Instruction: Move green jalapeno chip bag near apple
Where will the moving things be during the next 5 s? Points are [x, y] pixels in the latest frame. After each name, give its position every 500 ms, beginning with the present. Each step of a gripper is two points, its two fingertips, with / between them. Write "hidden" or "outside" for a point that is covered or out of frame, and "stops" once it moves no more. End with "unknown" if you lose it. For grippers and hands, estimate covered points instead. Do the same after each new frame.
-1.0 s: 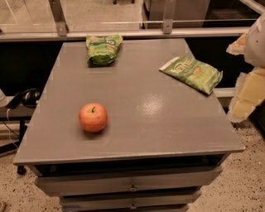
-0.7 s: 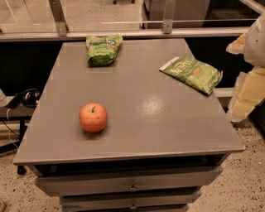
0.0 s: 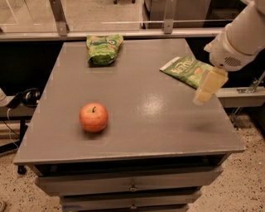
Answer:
green jalapeno chip bag: [193, 74] [193, 74] [193, 74] [193, 74] [193, 74] [199, 72] [196, 71] [186, 72] [173, 77] [152, 88] [129, 98]
robot gripper: [197, 102]/[205, 49] [182, 90]/[196, 47] [178, 85]/[194, 51] [179, 86]/[195, 53] [181, 81]/[191, 59] [185, 73]/[189, 63] [182, 70]/[184, 64] [174, 71]/[176, 66] [164, 76]/[165, 70] [143, 88]/[143, 83] [118, 99]/[118, 93]

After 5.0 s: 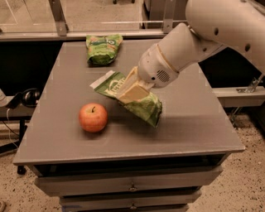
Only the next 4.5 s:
green jalapeno chip bag: [129, 98] [114, 99] [106, 99] [104, 98] [104, 98] [104, 99] stops
red apple: [93, 118] [92, 118] [87, 119] [86, 119] [86, 121] [85, 123] stops
robot gripper: [118, 99]/[118, 93] [100, 101]/[101, 95] [89, 100]/[91, 94] [86, 99]/[88, 93] [84, 101]/[89, 88] [81, 105]/[91, 82] [79, 109]/[93, 76] [78, 108]/[92, 75] [84, 99]/[99, 67] [105, 83]/[121, 52]

